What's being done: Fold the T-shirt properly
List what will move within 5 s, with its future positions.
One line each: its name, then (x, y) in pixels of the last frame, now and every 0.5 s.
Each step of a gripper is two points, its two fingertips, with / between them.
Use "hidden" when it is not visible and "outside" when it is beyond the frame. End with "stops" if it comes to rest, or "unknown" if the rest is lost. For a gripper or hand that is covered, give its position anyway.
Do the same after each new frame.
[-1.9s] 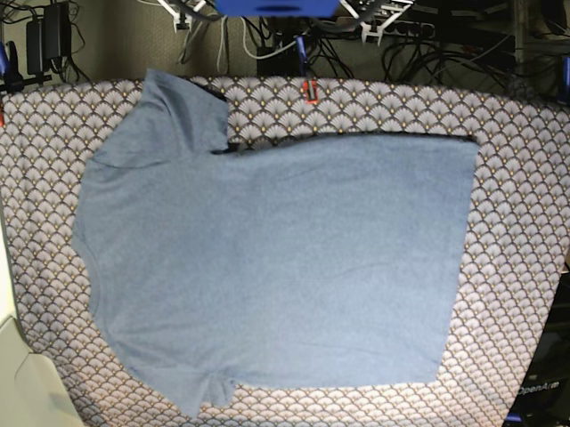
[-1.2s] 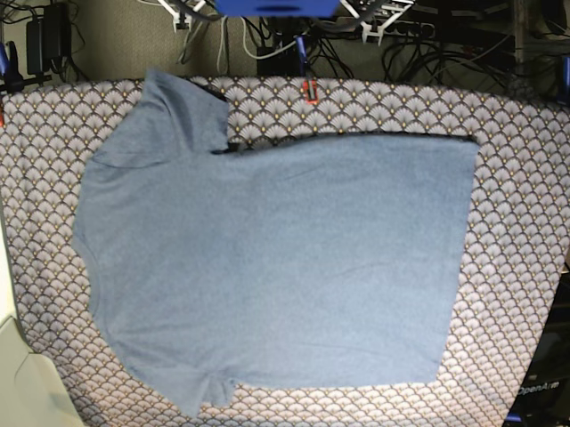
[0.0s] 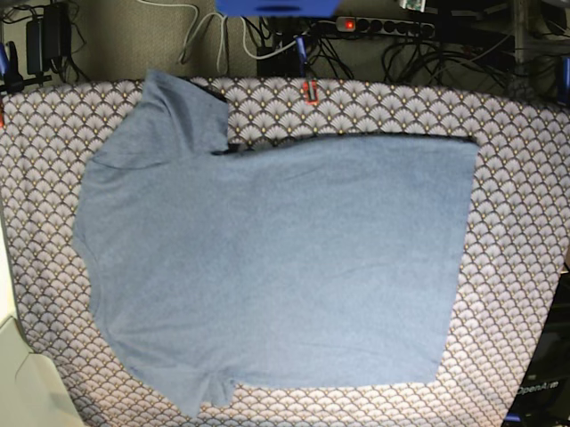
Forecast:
robot's left gripper: (392, 1)/(391, 1) (449, 93)/(436, 95) (446, 110)/(421, 114) (447, 116)/(422, 120) (448, 122)/(423, 126) (453, 136)/(430, 143) (478, 131)/(459, 143) (478, 144)/(460, 156) (456, 153)/(455, 153) (457, 154)/(456, 154) (476, 142)/(475, 143)
robot's right gripper: outside (125, 72)/(105, 75) (160, 110)/(135, 109) (160, 105)/(138, 101) (169, 100)/(149, 96) (168, 100)/(166, 99) (168, 101)/(167, 101) (167, 101)/(166, 100) (166, 100)/(165, 100) (161, 103)/(160, 103) (143, 102)/(141, 103)

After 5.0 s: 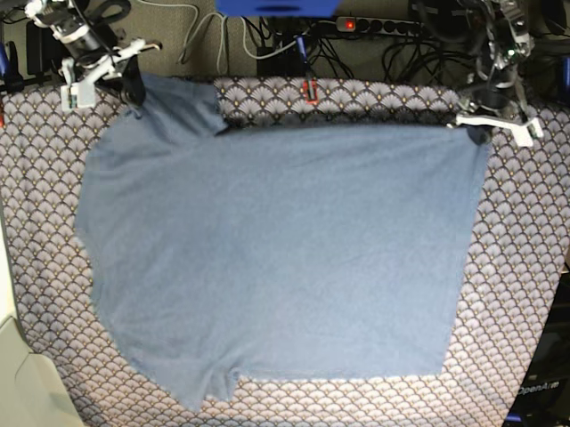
blue T-shirt: (270, 244) (273, 237) (272, 258) (269, 276) (269, 284) (271, 287) stops
robot's left gripper: (476, 142)/(475, 143) (483, 137)/(482, 138) (483, 186)/(482, 187) (473, 249)/(471, 249) (468, 268)/(466, 268) (472, 264)/(470, 265) (471, 264)/(470, 265) (462, 286)/(461, 287) (482, 274)/(446, 283) (485, 261)/(440, 270) (489, 224)/(446, 239)
robot's right gripper: (143, 102)/(141, 103) (137, 96)/(135, 97) (131, 150)/(129, 151) (106, 214)/(104, 215) (113, 253)/(111, 253) (139, 279)/(137, 280) (141, 294)/(140, 295) (147, 291)/(146, 292) (153, 287)/(147, 292) (149, 274)/(127, 289) (138, 262)/(114, 277)

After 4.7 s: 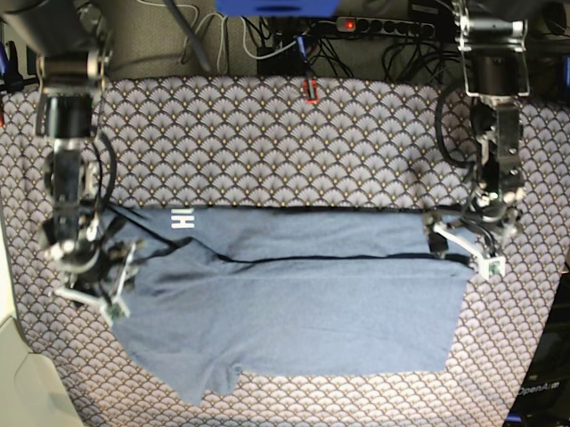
blue T-shirt: (273, 290) (273, 290) (273, 290) (273, 290) (273, 290) (273, 290) (272, 287) (274, 276) (278, 250) (277, 213) (277, 195)
robot's left gripper: (481, 246)/(434, 254) (480, 222)/(437, 237) (476, 221)/(434, 237) (459, 231)/(457, 232) (459, 230)/(456, 231) (459, 230)/(457, 231) (462, 229)/(460, 230) (468, 212)/(465, 213) (477, 183)/(474, 183) (485, 142)/(483, 143) (491, 126)/(489, 127)
robot's right gripper: (130, 287)/(107, 300) (139, 250)/(116, 266) (128, 251)/(103, 266) (113, 233)/(88, 244) (107, 205)/(82, 215) (112, 202)/(87, 210) (99, 218)/(97, 219) (96, 196)/(94, 197) (100, 149)/(98, 150) (88, 109)/(87, 110) (89, 90)/(88, 91)

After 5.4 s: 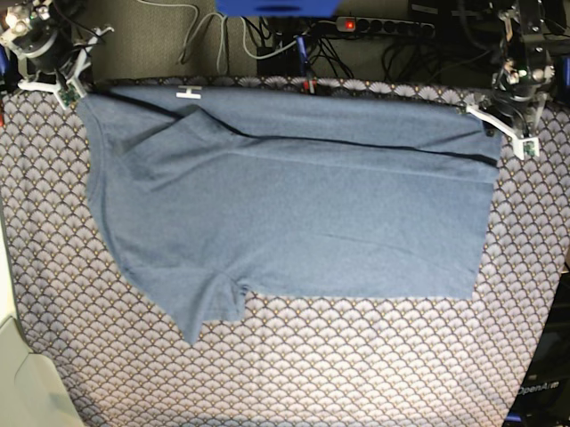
robot's left gripper: (497, 129)/(485, 131) (511, 127)/(488, 131) (558, 179)/(536, 188) (491, 280)/(467, 288) (467, 286)/(443, 293) (466, 282)/(442, 289) (466, 277)/(443, 284) (473, 284)/(450, 291) (491, 290)/(470, 299) (473, 284)/(450, 290) (476, 282)/(454, 288)
robot's right gripper: (93, 88)/(88, 92) (81, 80)/(57, 97) (48, 177)/(25, 193) (133, 290)/(113, 304) (162, 296)/(142, 306) (154, 286)/(134, 294) (158, 274)/(138, 282) (149, 278)/(148, 278) stops

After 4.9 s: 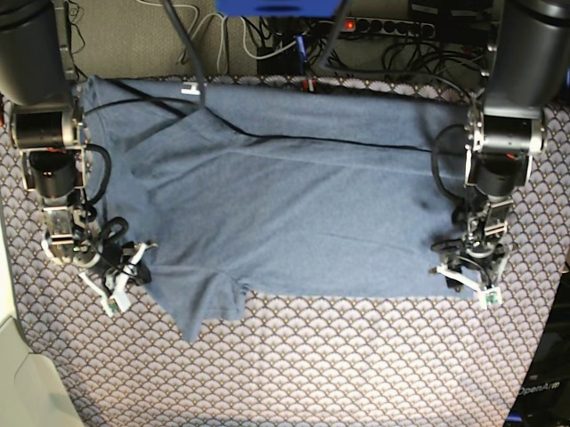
blue T-shirt: (279, 194) (279, 194) (280, 192) (283, 177) (284, 150) (283, 146) stops
robot's left gripper: (477, 283)/(454, 289) (462, 278)/(461, 279) (461, 274)/(460, 275) (488, 263)/(486, 264) (504, 212)/(503, 212) (496, 171)/(495, 172) (501, 157)/(480, 165) (501, 148)/(475, 158) (503, 145)/(471, 156) stops
robot's right gripper: (149, 278)/(148, 279) (149, 278)/(148, 279) (142, 277)/(141, 278) (125, 249)/(123, 250) (122, 167)/(121, 168) (129, 132)/(128, 133) (129, 117)/(115, 130) (95, 127)/(78, 140) (124, 178)/(107, 193) (154, 218)/(138, 230) (171, 209)/(155, 221)

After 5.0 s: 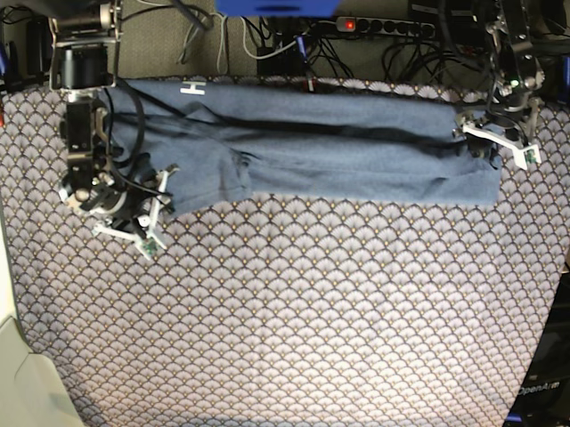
blue T-shirt: (283, 145) (283, 145) (284, 144) (287, 143) (289, 142) (289, 142) (289, 142) (289, 143) (289, 143) (288, 141) (265, 140)
robot's left gripper: (504, 142)/(472, 154) (504, 142)/(472, 154) (504, 142)/(471, 154) (504, 143)/(472, 154) (505, 143)/(473, 154) (505, 143)/(473, 154) (506, 146)/(474, 157) (504, 161)/(472, 174) (495, 166)/(477, 174) (479, 164)/(475, 165) (363, 181)/(358, 181)
robot's right gripper: (172, 209)/(156, 221) (182, 207)/(167, 218) (172, 207)/(170, 209) (156, 186)/(154, 188) (142, 151)/(139, 152) (141, 133)/(137, 136) (147, 127)/(133, 138) (147, 123)/(133, 134) (146, 116)/(132, 126) stops

